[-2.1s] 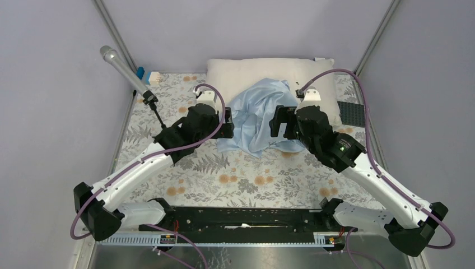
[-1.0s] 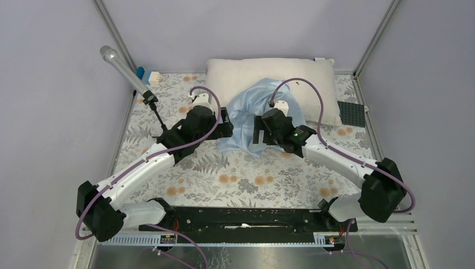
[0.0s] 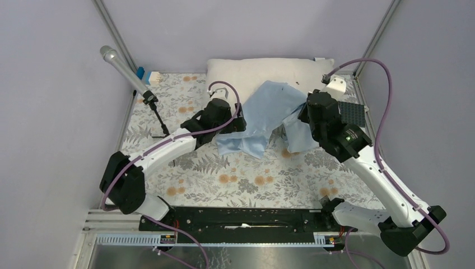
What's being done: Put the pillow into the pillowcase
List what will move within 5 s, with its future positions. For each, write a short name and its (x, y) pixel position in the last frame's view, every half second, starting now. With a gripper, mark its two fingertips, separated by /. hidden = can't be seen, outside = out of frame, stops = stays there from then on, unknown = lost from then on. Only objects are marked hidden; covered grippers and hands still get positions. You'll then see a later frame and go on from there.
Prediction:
light blue pillowcase: (270, 119) (274, 121) (284, 130) (289, 141) (278, 111) (250, 111) (221, 145) (217, 152) (220, 149) (234, 126) (244, 111)
robot's left gripper: (224, 125)/(245, 123) (220, 134)/(240, 132) (224, 145)/(239, 142) (230, 146)/(231, 146) (227, 47)/(227, 47) (195, 68)/(196, 68) (197, 88)/(198, 88) (188, 98)/(189, 98) (189, 98)/(190, 98) (178, 72)/(179, 72) (163, 73)/(163, 72)
robot's right gripper: (305, 104)/(305, 104) (310, 104)/(310, 104) (318, 112)/(318, 112) (314, 115)/(314, 115) (328, 75)/(328, 75) (332, 86)/(334, 86) (289, 132)/(294, 132) (284, 154)/(302, 158) (282, 176)/(289, 179) (295, 86)/(295, 86) (319, 78)/(319, 78)

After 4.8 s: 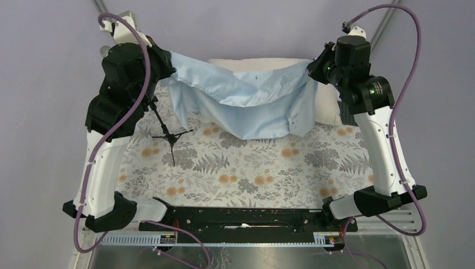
light blue pillowcase: (245, 97) (242, 139) (221, 159) (228, 162) (228, 162) (222, 161) (220, 161) stops
robot's left gripper: (167, 53)/(168, 52) (164, 123)/(164, 123) (176, 154)/(191, 146) (228, 147)/(244, 147) (239, 147)/(257, 147) (245, 149)/(261, 150) (237, 155)/(250, 153) (241, 167)/(255, 169) (236, 179)/(248, 180) (227, 178)/(228, 178) (209, 167)/(209, 167)
robot's right gripper: (310, 66)/(310, 66) (316, 137)/(316, 137) (261, 183)/(263, 183) (294, 138)/(310, 148) (299, 152)/(315, 163) (281, 157)/(281, 157) (256, 153)/(256, 153) (254, 139)/(254, 139) (258, 137)/(258, 137) (267, 150)/(282, 154) (292, 155)/(298, 157)

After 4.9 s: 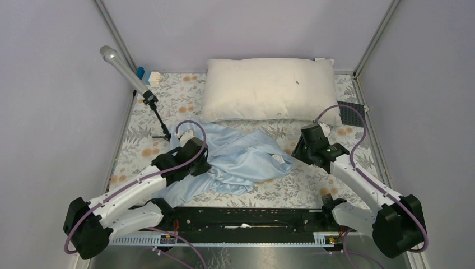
light blue pillowcase: (218, 160) (217, 160) (215, 160) (212, 161) (212, 161) (212, 161) (212, 160) (214, 155) (214, 150) (220, 146) (234, 160)
robot's left gripper: (208, 166)/(209, 166) (207, 167)/(208, 167) (203, 165)/(203, 165) (203, 162)/(204, 162) (201, 161)/(202, 161) (201, 161)/(202, 161) (201, 162)/(202, 162) (201, 154)/(202, 154) (204, 138)/(204, 138) (227, 151)/(228, 151) (246, 205)/(250, 205)
robot's right gripper: (293, 154)/(299, 156) (289, 164)/(300, 169) (280, 162)/(280, 162) (248, 158)/(254, 157) (253, 143)/(265, 143) (254, 161)/(265, 158) (254, 159)/(257, 158) (288, 112)/(288, 112) (300, 94)/(300, 94) (298, 79)/(298, 79) (309, 126)/(319, 129)

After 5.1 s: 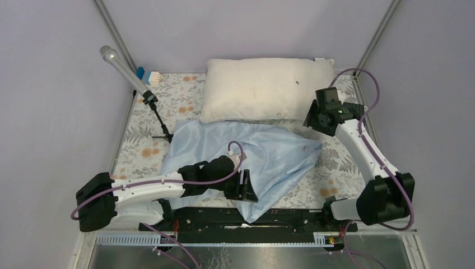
white pillow: (270, 90) (270, 90) (270, 90) (273, 89) (282, 94) (304, 123) (306, 140) (311, 152) (310, 159) (310, 165) (310, 166)
robot's left gripper: (247, 199)/(257, 200) (228, 143)/(247, 138) (216, 133)/(235, 127) (211, 145)/(230, 139) (210, 141)/(230, 136) (214, 137)/(233, 133) (212, 139)/(230, 134) (205, 141)/(221, 137) (222, 144)/(241, 140) (238, 153)/(247, 150) (240, 153)/(245, 152)
robot's right gripper: (308, 125)/(323, 130) (282, 86)/(303, 89) (249, 80)/(268, 78) (261, 79)/(261, 79) (286, 70)/(286, 70) (316, 98)/(316, 98) (313, 118)/(313, 118) (316, 130)/(316, 130) (311, 139)/(311, 139) (293, 144)/(309, 143) (254, 130)/(276, 122)

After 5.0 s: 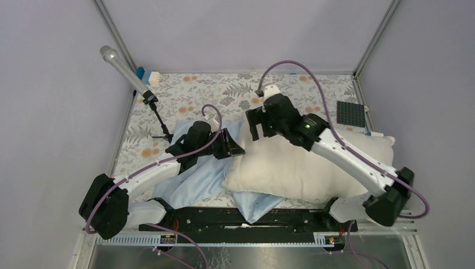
white pillow: (310, 166) (310, 168) (311, 167) (327, 152) (336, 152) (342, 154) (344, 156) (343, 157) (340, 156) (337, 157) (330, 166)
robot's left gripper: (240, 153)/(244, 152) (239, 155)/(242, 154) (230, 149)/(239, 147) (226, 148)/(242, 145) (255, 172)/(272, 175) (272, 171)/(289, 180) (280, 172)/(296, 181) (288, 172)/(292, 174) (282, 172)/(282, 172) (275, 164)/(277, 165) (270, 164)/(271, 164)
robot's right gripper: (251, 130)/(272, 121) (243, 141)/(263, 131) (260, 132)/(260, 132) (302, 115)/(302, 115) (322, 116)/(322, 116) (328, 116)/(328, 116) (327, 118)/(327, 118) (325, 118)/(325, 118) (323, 118)/(323, 118) (319, 120)/(319, 120) (308, 129)/(308, 129)

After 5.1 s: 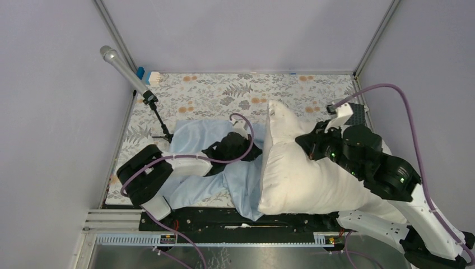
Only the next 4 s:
light blue pillowcase: (229, 162) (224, 160) (222, 159) stops
white pillow: (328, 168) (325, 181) (325, 179) (326, 173) stops
robot's left gripper: (261, 152)/(262, 152) (252, 140)/(253, 140) (246, 134)/(247, 134) (247, 147)/(248, 147) (249, 149)/(250, 149) (248, 152)/(248, 152) (247, 151)/(248, 151) (246, 149)/(246, 149) (244, 149)/(244, 149)
robot's right gripper: (297, 137)/(297, 137) (274, 168)/(274, 168) (270, 165)/(270, 165) (275, 149)/(275, 149) (276, 146)/(276, 146) (268, 145)/(277, 143) (262, 158)/(283, 146) (253, 188)/(270, 168) (262, 185)/(263, 183)

